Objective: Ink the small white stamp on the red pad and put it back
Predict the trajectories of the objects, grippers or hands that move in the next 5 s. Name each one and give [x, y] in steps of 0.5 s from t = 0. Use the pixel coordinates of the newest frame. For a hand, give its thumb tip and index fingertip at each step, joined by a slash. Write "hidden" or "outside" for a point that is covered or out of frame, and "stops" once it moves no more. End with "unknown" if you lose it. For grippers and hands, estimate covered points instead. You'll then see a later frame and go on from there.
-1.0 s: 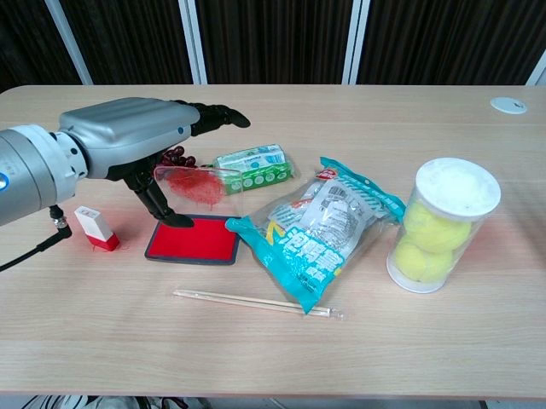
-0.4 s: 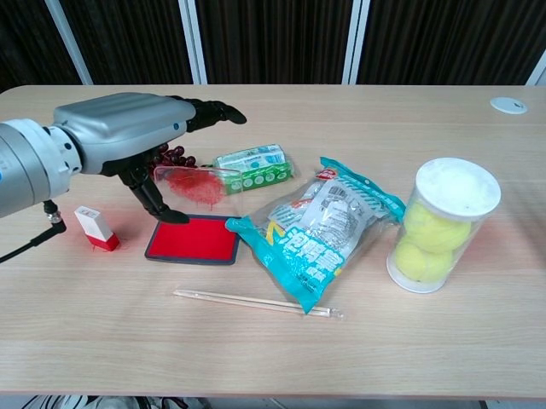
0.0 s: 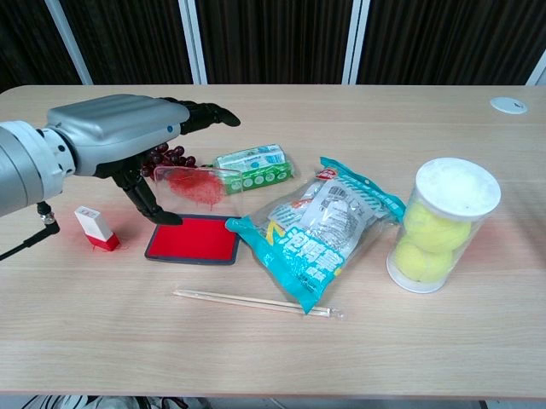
small white stamp with red base: [97, 228] [97, 228] [97, 228] [97, 228] [97, 228] [97, 228] [97, 228] [97, 229] [98, 228] [99, 224] [118, 216]
five-fingered robot hand: [181, 222]/[239, 124] [139, 215]/[195, 125] [61, 198]/[113, 125] [51, 217]/[91, 169] [64, 228]/[95, 193] [79, 233]/[105, 205] [86, 233]/[105, 213] [87, 236]/[103, 220] [91, 236]/[105, 221] [96, 229]/[106, 215] [117, 218]/[125, 205]

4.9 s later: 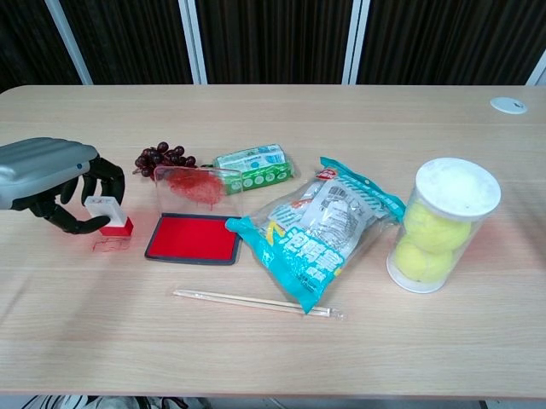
small white stamp with red base: [109, 216] [152, 213] [171, 218] [171, 226] [170, 220] [170, 219] [169, 224] [127, 204] [96, 220] [92, 230] [94, 231]
five-fingered robot hand: [108, 219]/[116, 205] [153, 216]/[160, 201] [172, 221]/[179, 207] [173, 229]/[180, 214] [172, 223]/[179, 209] [171, 221]/[178, 208] [171, 228]/[178, 213] [128, 206]/[135, 192] [96, 222]/[104, 209] [93, 233]/[102, 219] [94, 233]/[102, 220]

